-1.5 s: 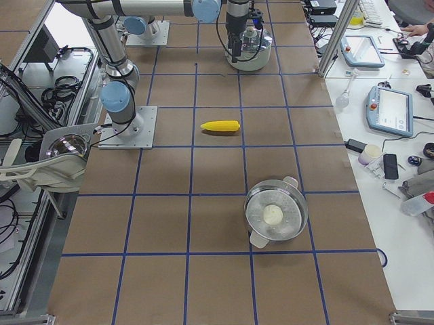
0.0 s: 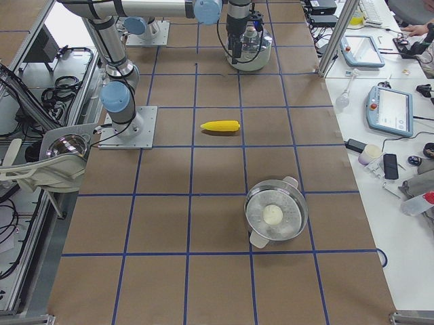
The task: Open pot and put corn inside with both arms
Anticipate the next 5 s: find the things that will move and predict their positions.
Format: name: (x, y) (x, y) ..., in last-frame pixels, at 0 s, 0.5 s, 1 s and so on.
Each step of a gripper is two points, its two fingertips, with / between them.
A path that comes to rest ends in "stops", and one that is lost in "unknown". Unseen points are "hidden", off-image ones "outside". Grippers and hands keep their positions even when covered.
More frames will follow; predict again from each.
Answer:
yellow corn cob: (220, 126) (220, 126) (220, 126) (220, 126) (220, 126) (220, 126) (220, 126) (220, 126) (220, 126) (220, 126) (227, 119)
glass pot lid: (249, 37) (249, 37) (249, 37) (249, 37) (249, 37) (249, 37) (249, 37) (249, 37) (249, 37) (249, 37) (253, 26)
left gripper: (235, 64)/(235, 59) (234, 64)/(234, 59) (234, 65)/(234, 60) (234, 70)/(234, 66) (236, 87)/(236, 82) (237, 103)/(237, 98) (236, 116)/(236, 110) (233, 124)/(233, 118) (229, 133)/(230, 125) (229, 131)/(229, 125) (235, 124)/(236, 118)
right gripper: outside outside outside outside outside outside outside outside (258, 33)/(256, 28) (254, 33)/(253, 30) (258, 22)/(257, 19)

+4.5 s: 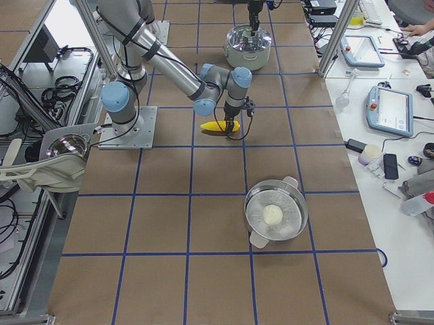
yellow corn cob: (220, 126) (228, 119) (235, 109) (244, 68) (249, 47) (251, 35) (249, 41) (248, 47) stops
glass pot lid: (249, 37) (254, 25) (258, 14) hidden hidden (239, 20) (239, 20) (239, 20) hidden hidden hidden
left gripper: (229, 131)/(229, 125) (236, 123)/(236, 118) (243, 113)/(243, 107) (252, 71)/(252, 66) (257, 49)/(257, 44) (260, 37)/(260, 32) (260, 38)/(259, 33) (259, 41)/(259, 35) (257, 53)/(257, 47) (256, 65)/(255, 59) (254, 72)/(254, 67)
right gripper: (254, 33)/(253, 30) (259, 21)/(258, 18) (263, 10)/(262, 7) outside outside outside outside outside outside outside outside

